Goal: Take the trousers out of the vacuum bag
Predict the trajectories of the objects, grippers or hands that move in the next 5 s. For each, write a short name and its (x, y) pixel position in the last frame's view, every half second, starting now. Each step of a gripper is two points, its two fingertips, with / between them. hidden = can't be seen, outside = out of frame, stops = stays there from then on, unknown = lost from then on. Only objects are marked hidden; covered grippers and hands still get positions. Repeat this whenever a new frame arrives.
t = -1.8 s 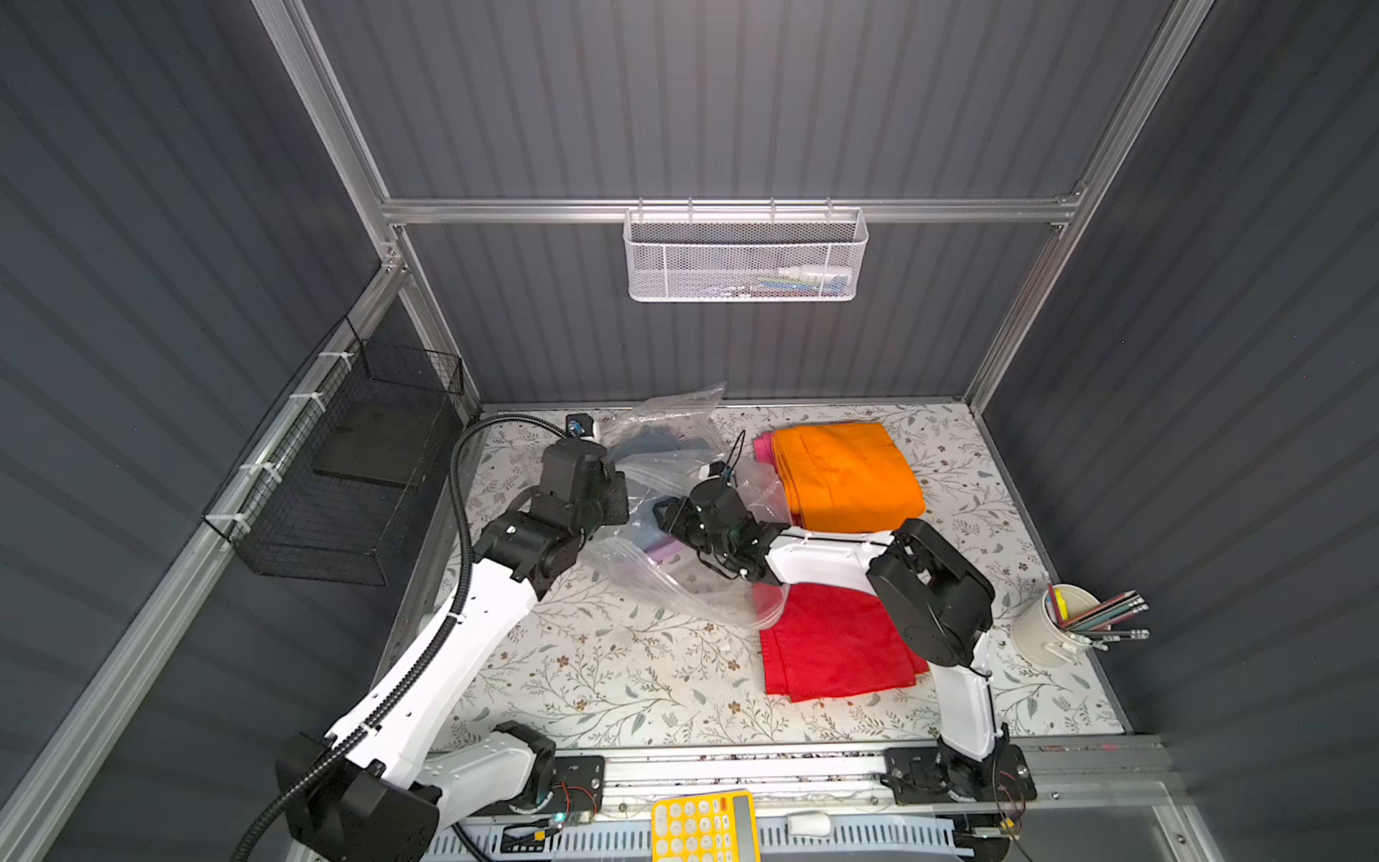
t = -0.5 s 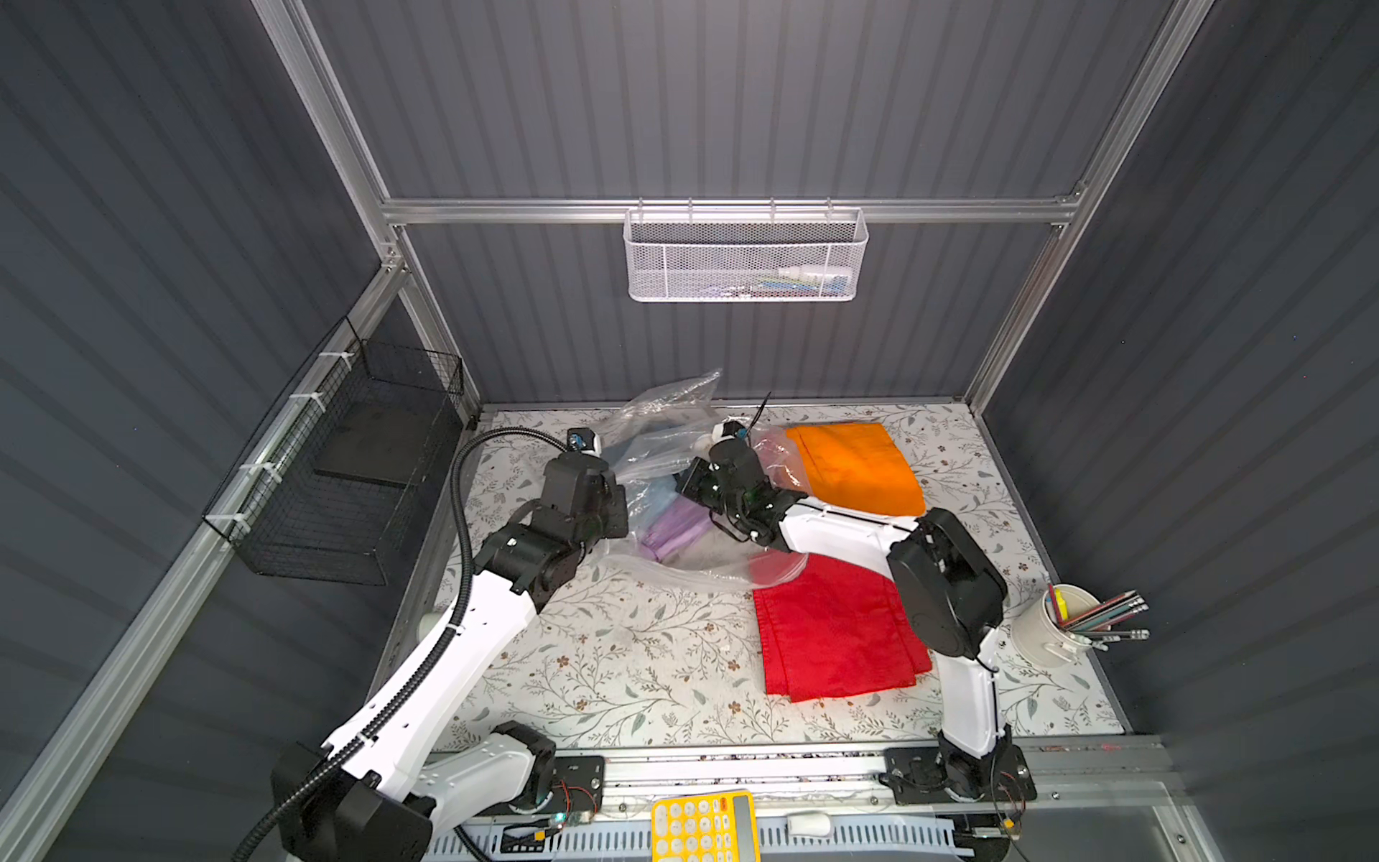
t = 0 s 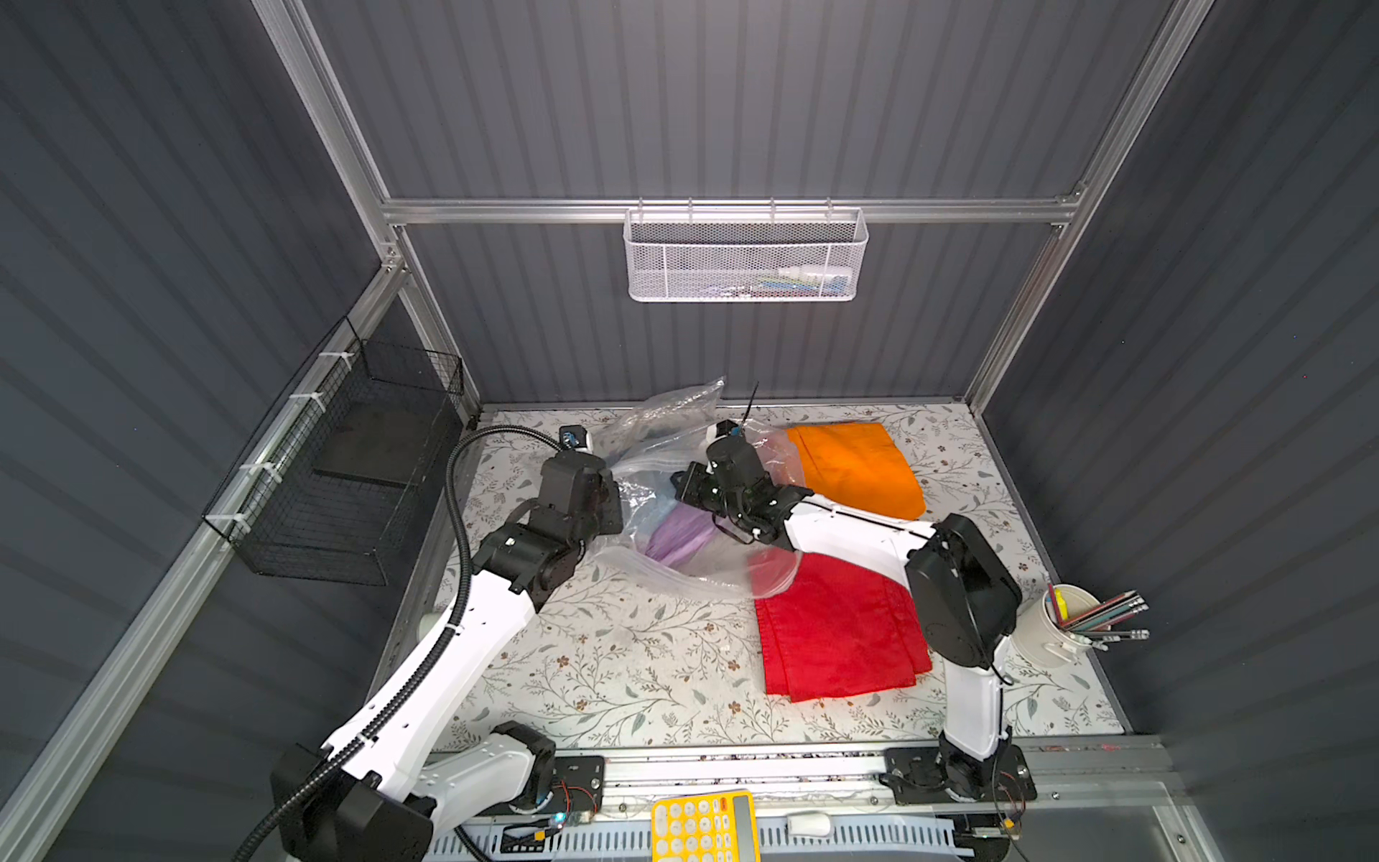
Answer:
clear plastic vacuum bag: (696, 502) (694, 513) (702, 512) (710, 511) (717, 511) (715, 513) (690, 497) (675, 480) (674, 466) (680, 461) (691, 459)
blue denim trousers: (655, 487) (655, 498) (662, 501) (669, 505) (677, 509) (681, 513) (670, 495) (654, 478) (647, 465) stops
purple folded garment: (681, 528) (681, 541) (687, 544) (692, 547) (698, 550) (689, 550) (684, 528) (669, 508) (664, 496) (669, 490) (681, 482)
left gripper: (612, 491)/(621, 500) (614, 491)/(623, 500) (620, 496)/(629, 504) (626, 500)/(634, 509) (631, 504)/(640, 513) (629, 476)/(638, 485) (624, 448)/(632, 456) (618, 438)/(626, 447) stops
right gripper: (674, 474)/(670, 487) (672, 493)/(668, 509) (679, 496)/(676, 510) (687, 498)/(684, 511) (694, 500)/(692, 513) (709, 509)/(707, 522) (684, 494)/(682, 509) (660, 472)/(656, 487) (655, 450)/(652, 464) (653, 439)/(651, 450) (648, 434)/(647, 441)

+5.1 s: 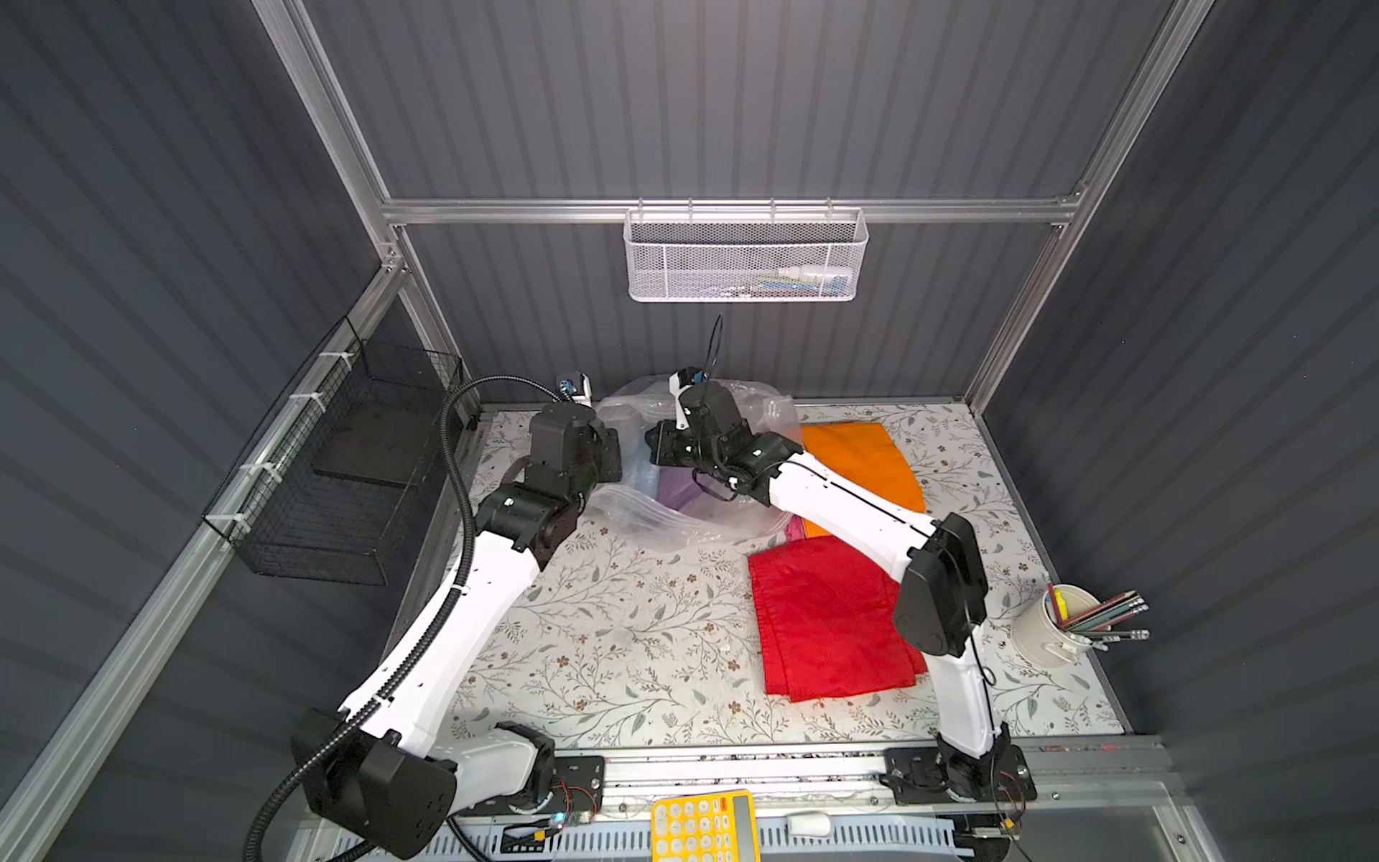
clear plastic vacuum bag: (694, 459) (699, 465) (698, 473) (699, 476) (700, 480) (689, 470) (687, 474) (676, 466) (680, 493) (649, 475) (648, 476)
blue denim trousers: (653, 455) (671, 465) (679, 476) (679, 481) (679, 486) (682, 470) (668, 496) (666, 471) (679, 540) (660, 501) (661, 514)
purple folded garment: (683, 481) (694, 483) (699, 491) (701, 496) (702, 501) (689, 491) (677, 481) (680, 486) (670, 463) (640, 427) (638, 424)
left gripper: (612, 446)/(621, 455) (613, 448)/(621, 456) (614, 452)/(623, 461) (615, 457)/(623, 465) (616, 461)/(625, 470) (616, 462)/(625, 470) (618, 470)/(627, 479) (618, 472)/(627, 480) (622, 478)/(631, 486) (617, 486)/(626, 494) (617, 494)/(626, 502)
right gripper: (646, 433)/(646, 440) (678, 437)/(678, 443) (688, 448)/(688, 455) (685, 450)/(685, 456) (686, 451)/(686, 457) (695, 427)/(695, 433) (674, 455)/(674, 462) (671, 428)/(671, 435) (693, 501)/(693, 508) (653, 455)/(653, 461) (668, 480)/(668, 486)

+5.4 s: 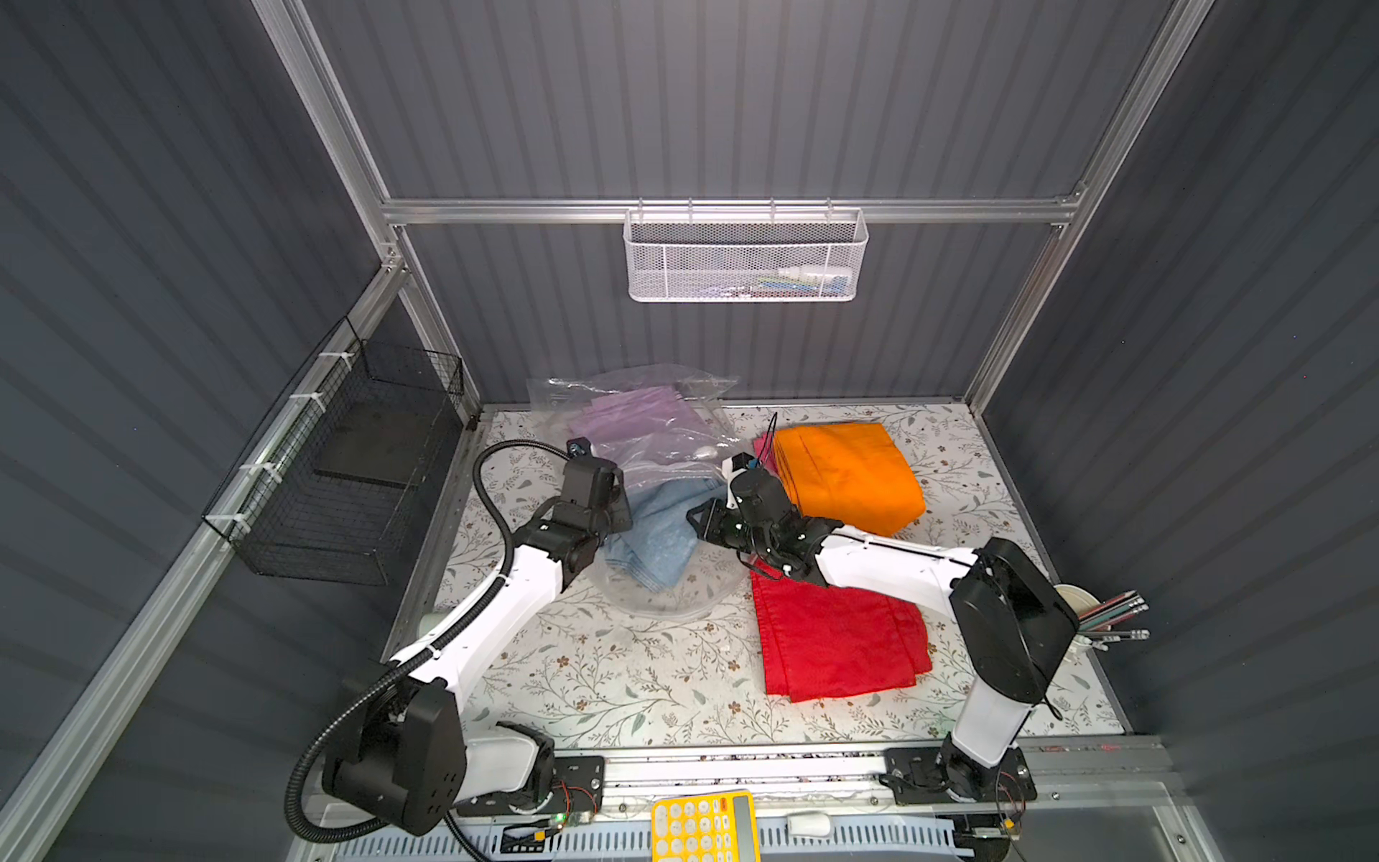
blue denim trousers: (664, 532) (666, 545) (664, 537) (656, 546) (662, 535) (678, 511) (684, 510) (683, 518) (693, 502) (686, 503) (684, 492)
left gripper: (618, 500)/(627, 509) (618, 506)/(627, 515) (618, 513)/(627, 522) (620, 511)/(629, 520) (630, 506)/(638, 514) (645, 497)/(654, 506) stops
right gripper: (687, 511)/(687, 517) (683, 519)/(683, 526) (687, 513)/(687, 519) (670, 518)/(670, 524) (671, 504)/(671, 511) (683, 479)/(683, 486) (690, 478)/(690, 484) (681, 487)/(681, 493) (698, 468)/(698, 475) (686, 468)/(686, 475) (682, 452)/(682, 458)

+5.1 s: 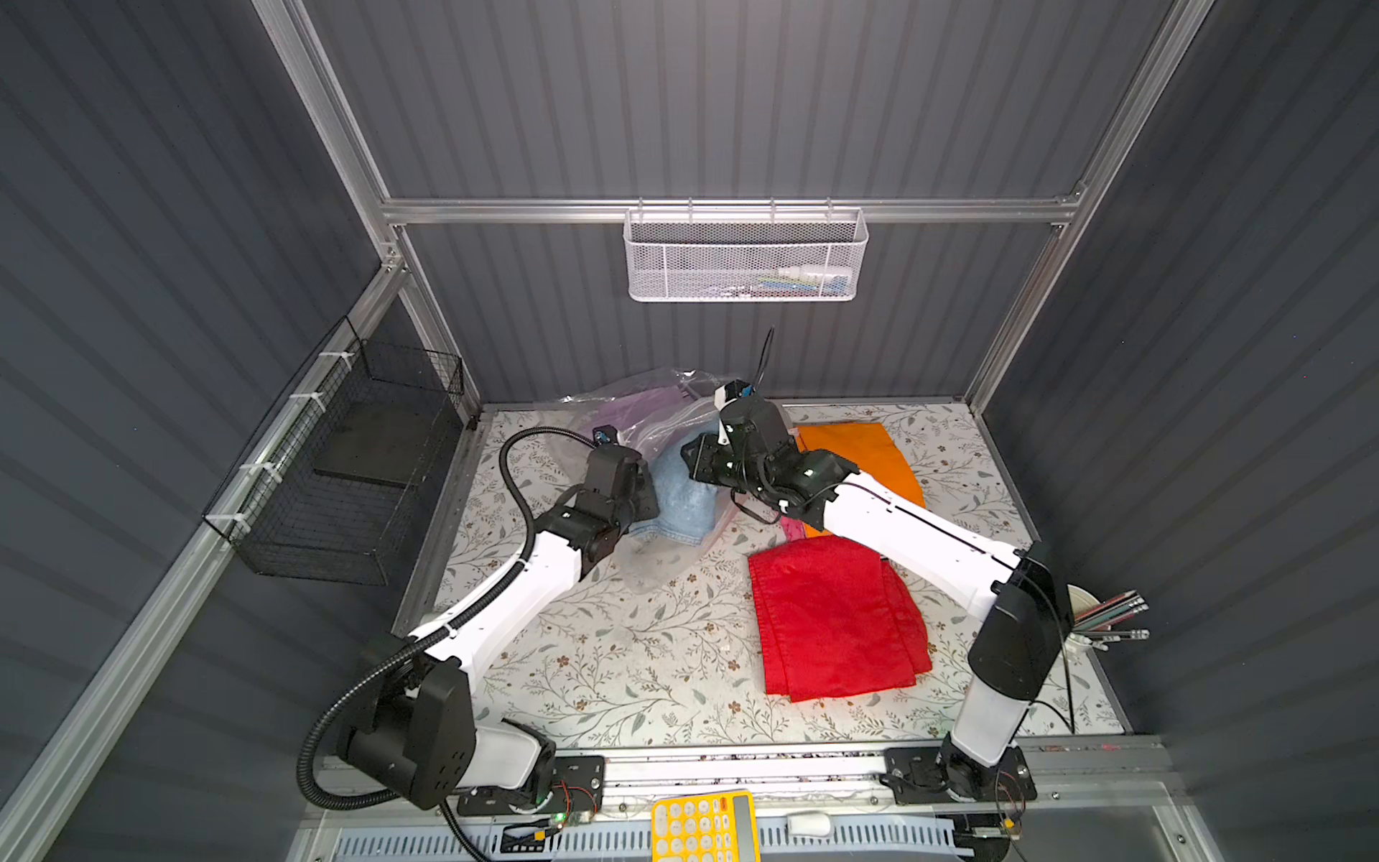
clear plastic vacuum bag: (657, 463) (654, 461) (660, 449) (663, 437) (659, 450) (657, 469) (657, 454) (658, 442) (662, 435) (670, 435) (678, 435)
blue denim trousers: (683, 489) (684, 486) (699, 500) (701, 539) (692, 547) (684, 517) (693, 518) (702, 522) (710, 534) (712, 548) (715, 563)
purple folded garment: (644, 420) (646, 419) (654, 422) (657, 431) (653, 431) (647, 425) (649, 425) (652, 426) (658, 429) (665, 430) (672, 431)
left gripper: (646, 491)/(655, 500) (646, 491)/(655, 500) (645, 492)/(653, 501) (646, 501)/(655, 510) (644, 523)/(652, 531) (643, 517)/(652, 525) (645, 512)/(654, 521) (647, 509)/(656, 518) (649, 501)/(658, 509) (652, 486)/(660, 495) (654, 471)/(663, 480)
right gripper: (681, 448)/(681, 455) (680, 446)/(680, 452) (705, 462)/(705, 468) (716, 506)/(716, 512) (702, 516)/(702, 522) (683, 479)/(683, 486) (696, 481)/(696, 487) (710, 485)/(710, 491) (725, 497)/(725, 504) (735, 512)/(735, 518) (744, 526)/(744, 533)

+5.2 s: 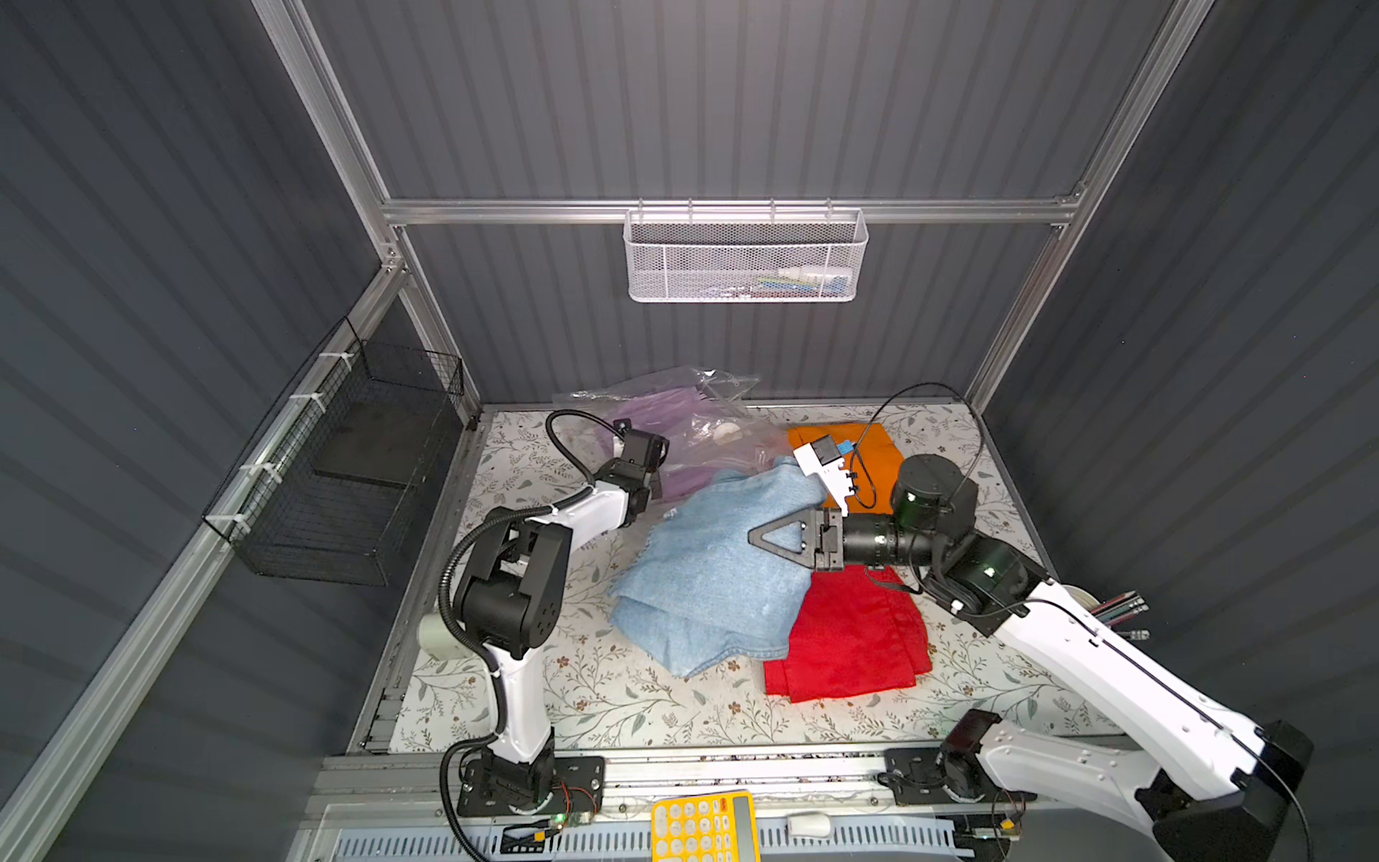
clear plastic vacuum bag: (681, 435) (681, 444) (680, 450) (674, 451) (669, 455) (670, 459) (670, 466) (672, 474) (675, 481) stops
blue denim trousers: (715, 569) (780, 563) (836, 553) (859, 549) (867, 552) (831, 568) (827, 592) (831, 601) (833, 608) (837, 614) (843, 616)
left gripper: (655, 465)/(664, 474) (647, 465)/(655, 474) (638, 464)/(646, 473) (624, 457)/(633, 466) (611, 452)/(620, 460) (608, 449)/(617, 458) (606, 453)/(615, 462) (606, 464)/(614, 473) (606, 476)/(614, 486) (607, 489)/(616, 499) (612, 504)/(621, 515)
right gripper: (748, 532)/(748, 539) (804, 532)/(804, 539) (855, 529)/(855, 536) (881, 521)/(881, 527) (887, 513)/(887, 519) (848, 547)/(847, 553) (851, 582)/(845, 595) (847, 579)/(839, 599) (829, 566)/(822, 592) (777, 538)/(780, 574) (703, 516)/(719, 555)

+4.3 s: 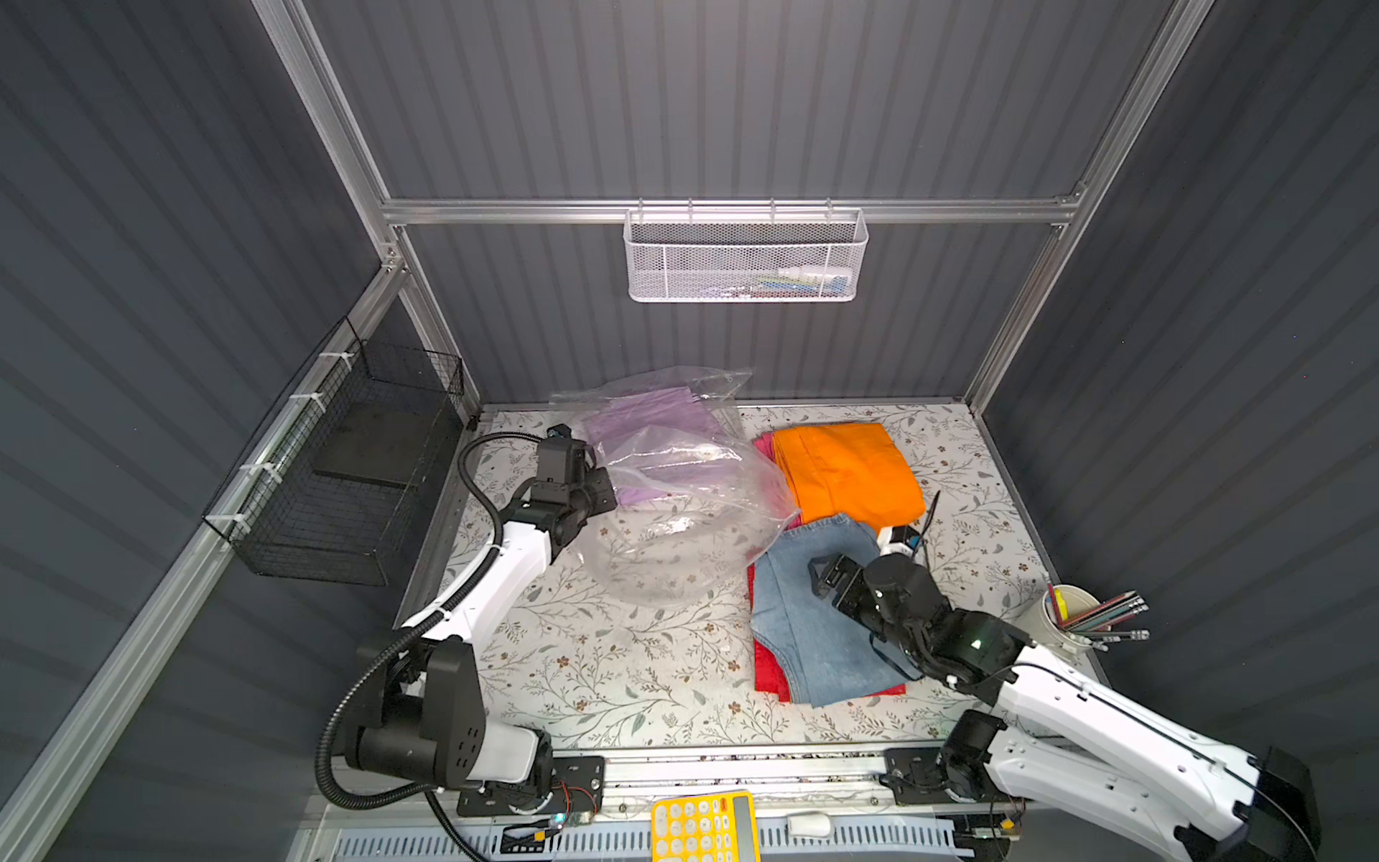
purple folded garment: (659, 444) (657, 444) (657, 444) (655, 443) (641, 441) stops
left gripper: (606, 483)/(614, 493) (610, 498)/(618, 509) (616, 513)/(625, 524) (621, 531)/(629, 541) (622, 533)/(631, 543) (630, 518)/(638, 527) stops
right gripper: (819, 558)/(812, 588) (713, 509)/(730, 552) (687, 528)/(702, 560) (691, 498)/(705, 523) (679, 476)/(697, 499) (683, 481)/(699, 509) (654, 503)/(666, 528) (648, 501)/(655, 523) (643, 486)/(644, 507) (647, 483)/(647, 504) (652, 474)/(648, 492)

